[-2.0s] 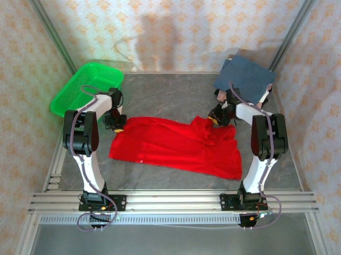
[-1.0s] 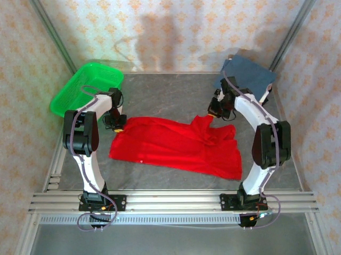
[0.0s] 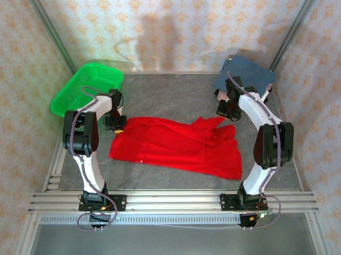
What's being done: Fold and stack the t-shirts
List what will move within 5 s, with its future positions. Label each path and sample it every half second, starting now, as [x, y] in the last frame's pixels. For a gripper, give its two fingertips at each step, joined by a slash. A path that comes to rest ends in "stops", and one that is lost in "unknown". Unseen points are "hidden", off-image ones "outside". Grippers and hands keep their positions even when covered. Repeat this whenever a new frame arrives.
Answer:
red t-shirt: [179, 145] [179, 145] [179, 145] [179, 145] [179, 145] [179, 143] [179, 140] [179, 136] [179, 130] [178, 124] [179, 124]
robot's left gripper: [120, 131]/[120, 131] [120, 132]/[120, 132] [120, 132]/[120, 132] [120, 132]/[120, 132] [120, 132]/[120, 132] [117, 120]/[117, 120] [115, 117]/[115, 117] [113, 111]/[113, 111] [114, 100]/[114, 100] [113, 101]/[113, 101] [111, 102]/[111, 102]
robot's right gripper: [224, 116]/[224, 116] [224, 118]/[233, 122] [221, 117]/[226, 121] [220, 120]/[224, 125] [223, 124]/[223, 124] [234, 112]/[234, 112] [230, 89]/[230, 89] [226, 81]/[226, 81] [225, 71]/[225, 71] [220, 60]/[220, 60] [220, 66]/[220, 66]

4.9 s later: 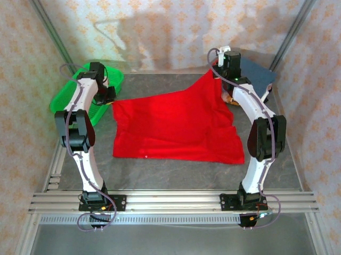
red t-shirt: [178, 124] [179, 127] [179, 132] [179, 134] [179, 137] stops
robot's left gripper: [111, 102]/[111, 102] [111, 106]/[111, 106] [110, 114]/[110, 114] [110, 119]/[110, 119] [111, 126]/[111, 126] [111, 126]/[111, 126] [111, 128]/[111, 128] [108, 129]/[114, 127] [114, 114]/[124, 111] [148, 112]/[159, 111] [147, 122]/[157, 121]
robot's right gripper: [220, 63]/[220, 63] [224, 76]/[224, 76] [231, 93]/[231, 93] [236, 109]/[236, 109] [238, 118]/[238, 118] [236, 126]/[236, 126] [236, 135]/[236, 135] [234, 139]/[237, 141] [229, 132]/[239, 139] [205, 127]/[214, 130] [202, 124]/[209, 125]

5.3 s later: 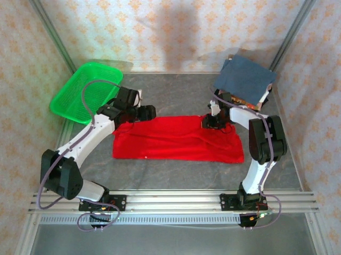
robot's left gripper: [143, 115]/[154, 113] [137, 113]/[149, 112] [136, 113]/[148, 112] [138, 116]/[150, 115] [138, 116]/[150, 115] [139, 119]/[150, 117] [139, 121]/[150, 119] [141, 108]/[155, 107] [147, 101]/[164, 105] [144, 106]/[161, 109] [142, 113]/[159, 116]
robot's right gripper: [203, 126]/[207, 127] [206, 124]/[207, 124] [207, 129]/[209, 130] [207, 131]/[208, 131] [207, 135]/[208, 135] [200, 145]/[200, 146] [198, 142]/[205, 144] [204, 146]/[211, 151] [203, 141]/[206, 144] [204, 142]/[204, 142] [198, 144]/[199, 144]

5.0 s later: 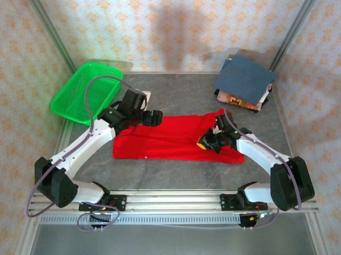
red t-shirt: [178, 138] [178, 138] [178, 138] [177, 137] [172, 133] [166, 129] [161, 125] [161, 125] [161, 125] [164, 116] [169, 117]
robot's left gripper: [143, 113]/[159, 116] [143, 117]/[159, 120] [148, 121]/[163, 123] [140, 125]/[155, 124] [129, 133]/[143, 130] [123, 139]/[137, 134] [124, 128]/[140, 122] [140, 107]/[155, 106] [135, 120]/[148, 118] [134, 130]/[147, 128] [140, 142]/[153, 140]
robot's right gripper: [199, 144]/[199, 144] [196, 154]/[199, 158] [216, 131]/[222, 138] [225, 136]/[233, 141] [221, 130]/[228, 135] [205, 102]/[212, 107] [194, 83]/[201, 88] [195, 94]/[204, 100] [188, 107]/[196, 113] [182, 87]/[189, 93] [187, 98]/[196, 105]

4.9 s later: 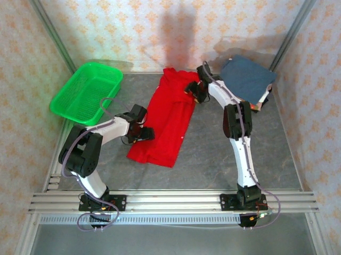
red t-shirt: [168, 116] [173, 119] [175, 122] [178, 124] [178, 125] [178, 125] [178, 125] [178, 126] [178, 128] [179, 132] [179, 123]
robot's left gripper: [139, 141]/[152, 139] [147, 150]/[160, 149] [145, 179]/[161, 177] [148, 178]/[161, 172] [158, 173]/[167, 168] [163, 170]/[165, 169] [162, 170]/[163, 170] [161, 170]/[161, 170] [157, 174]/[157, 174] [158, 179]/[158, 179] [161, 152]/[161, 152]
robot's right gripper: [186, 93]/[194, 99] [196, 121]/[206, 128] [195, 158]/[205, 166] [194, 160]/[202, 167] [194, 163]/[201, 170] [197, 164]/[205, 171] [196, 167]/[204, 173] [198, 169]/[198, 169] [201, 172]/[201, 172] [203, 178]/[203, 178] [200, 151]/[201, 151]

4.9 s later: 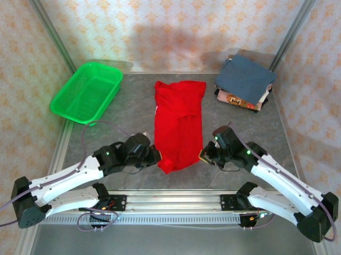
red t-shirt: [179, 124] [179, 120] [179, 115] [178, 113] [178, 113] [178, 113] [178, 113] [179, 114] [179, 114] [179, 115] [182, 129]
robot's left gripper: [160, 157]/[160, 157] [157, 132]/[157, 132] [155, 117]/[155, 117] [158, 114]/[158, 114] [150, 91]/[158, 85] [143, 139]/[153, 134] [150, 145]/[157, 139] [153, 146]/[159, 140] [156, 144]/[159, 141] [158, 141]/[158, 141] [158, 156]/[158, 156]
robot's right gripper: [201, 156]/[201, 157] [199, 127]/[199, 127] [198, 114]/[198, 114] [197, 112]/[197, 112] [197, 90]/[203, 96] [204, 127]/[211, 135] [197, 139]/[202, 146] [195, 138]/[200, 145] [196, 139]/[196, 140] [198, 138]/[198, 138] [199, 155]/[199, 155]

